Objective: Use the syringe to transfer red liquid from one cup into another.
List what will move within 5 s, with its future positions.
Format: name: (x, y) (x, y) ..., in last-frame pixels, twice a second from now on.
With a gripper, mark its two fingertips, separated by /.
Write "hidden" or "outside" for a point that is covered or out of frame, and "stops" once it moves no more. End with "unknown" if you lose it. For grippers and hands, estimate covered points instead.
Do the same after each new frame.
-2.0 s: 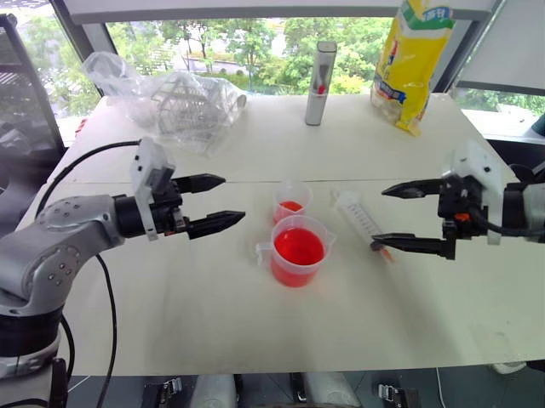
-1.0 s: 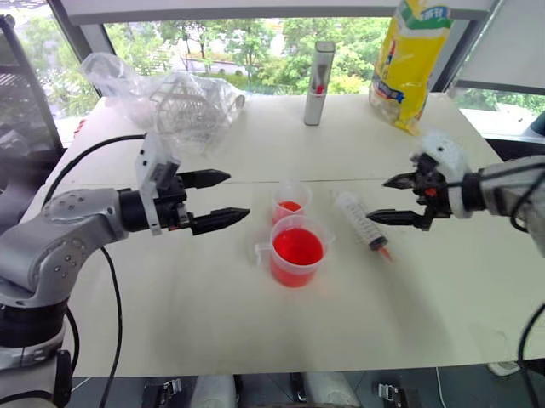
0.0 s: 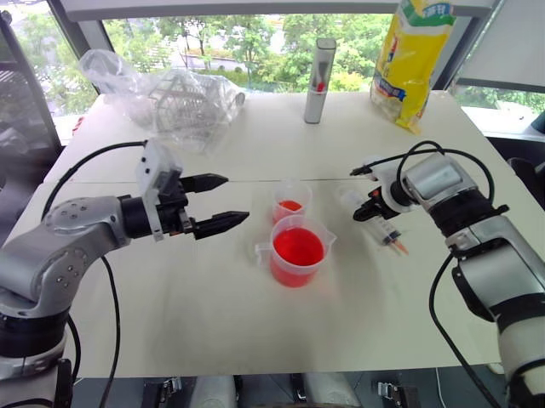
clear plastic syringe: (370, 217) (352, 196) (331, 170) (308, 177) (298, 198) (296, 206) (298, 204) stops
left gripper: (228, 179)/(250, 213) (240, 158)/(257, 194) (254, 131)/(267, 172) (275, 120)/(283, 165) (290, 134)/(297, 178) (297, 151)/(305, 182) (300, 160)/(307, 170) (305, 153)/(311, 163) (305, 148)/(311, 157) (305, 147)/(311, 156) (299, 139)/(308, 155)
right gripper: (370, 207)/(353, 218) (352, 189)/(334, 201) (331, 166)/(311, 180) (308, 173)/(287, 190) (300, 189)/(280, 207) (298, 195)/(279, 212) (301, 193)/(281, 210) (303, 193)/(283, 209) (303, 196)/(284, 212) stops

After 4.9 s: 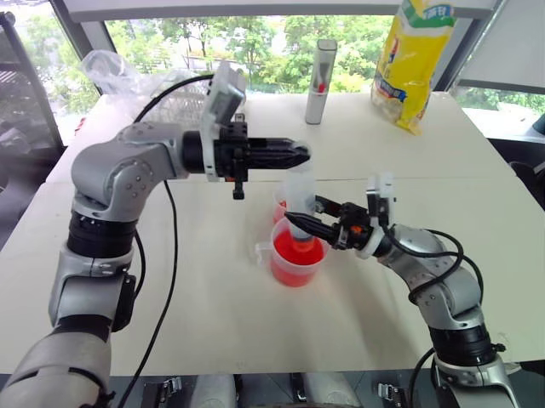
clear plastic syringe: (300, 200) (288, 206) (301, 156) (294, 126) (291, 133) (290, 136) (290, 140) (290, 146) (290, 150) (290, 151) (294, 142)
left gripper: (303, 146)/(311, 156) (284, 112)/(297, 151) (205, 92)/(228, 120) (216, 95)/(240, 123) (258, 67)/(283, 99) (288, 68)/(304, 87) (298, 78)/(305, 86) (299, 88)/(303, 94) (299, 99)/(302, 104) (297, 103)/(303, 110) (282, 95)/(300, 111)
right gripper: (302, 196)/(284, 212) (291, 204)/(272, 224) (304, 159)/(282, 176) (297, 128)/(278, 142) (293, 132)/(275, 146) (293, 134)/(274, 149) (293, 138)/(274, 152) (293, 141)/(274, 156) (293, 142)/(274, 156) (293, 142)/(274, 157) (296, 133)/(277, 146)

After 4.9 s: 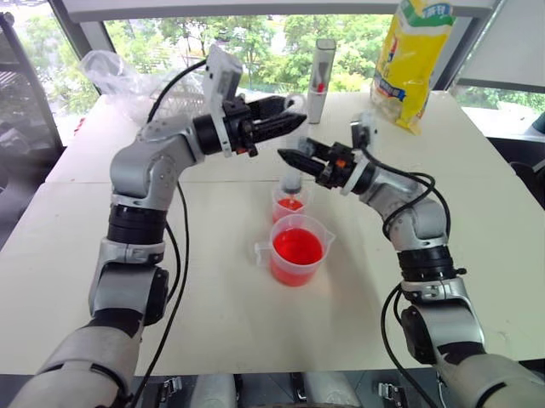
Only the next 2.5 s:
clear plastic syringe: (294, 147) (294, 122) (328, 166) (361, 211) (374, 229) (374, 229)
left gripper: (292, 100)/(307, 116) (244, 72)/(270, 94) (241, 110)/(266, 135) (238, 148)/(261, 177) (235, 163)/(258, 194) (232, 163)/(255, 196)
right gripper: (295, 138)/(278, 150) (298, 115)/(276, 127) (329, 157)/(309, 169) (361, 199)/(343, 211) (380, 204)/(358, 217) (393, 184)/(363, 200)

